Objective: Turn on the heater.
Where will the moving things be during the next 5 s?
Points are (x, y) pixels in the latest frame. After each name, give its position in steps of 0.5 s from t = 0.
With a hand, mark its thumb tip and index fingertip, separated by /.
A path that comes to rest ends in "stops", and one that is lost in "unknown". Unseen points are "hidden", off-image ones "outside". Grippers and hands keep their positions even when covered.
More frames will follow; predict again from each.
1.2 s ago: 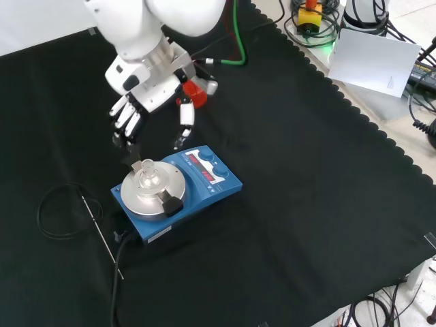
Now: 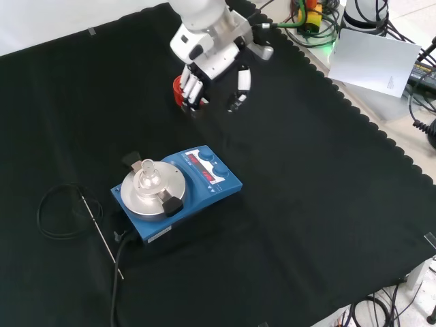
white five-fingered robot hand: (230, 111)/(196, 115) (237, 116)/(201, 125) (243, 121)/(207, 134) (248, 128)/(212, 145) (252, 133)/(215, 155) (254, 136)/(217, 159) (254, 138)/(218, 162) (251, 140)/(217, 166) (251, 142)/(217, 167) stops

